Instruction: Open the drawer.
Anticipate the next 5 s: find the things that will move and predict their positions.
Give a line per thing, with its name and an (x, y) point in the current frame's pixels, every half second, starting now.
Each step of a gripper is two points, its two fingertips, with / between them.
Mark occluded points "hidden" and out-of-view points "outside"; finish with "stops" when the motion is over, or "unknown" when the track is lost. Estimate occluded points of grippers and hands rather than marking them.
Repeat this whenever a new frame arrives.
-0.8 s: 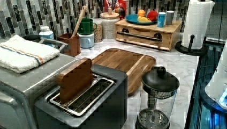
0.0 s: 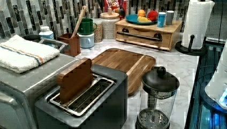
wooden drawer with black handle: (143, 37) (143, 37) (143, 37) (143, 37) (143, 37) (143, 37) (143, 37) (143, 37) (142, 37) (141, 38) (139, 40)
black robot gripper: (101, 11)/(118, 5) (108, 14)/(123, 11) (117, 16)/(129, 12) (122, 21)/(131, 16) (124, 27)/(133, 21) (127, 32)/(135, 26) (132, 41)/(139, 33) (132, 44)/(141, 37) (130, 45)/(139, 38) (127, 46)/(137, 39) (121, 50)/(132, 43)

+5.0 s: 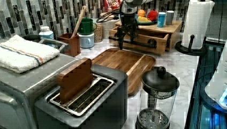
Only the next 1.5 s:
wooden drawer with black handle: (139, 40) (135, 44) stops
black robot gripper: (121, 50)/(132, 43) (115, 57)/(124, 48) stops

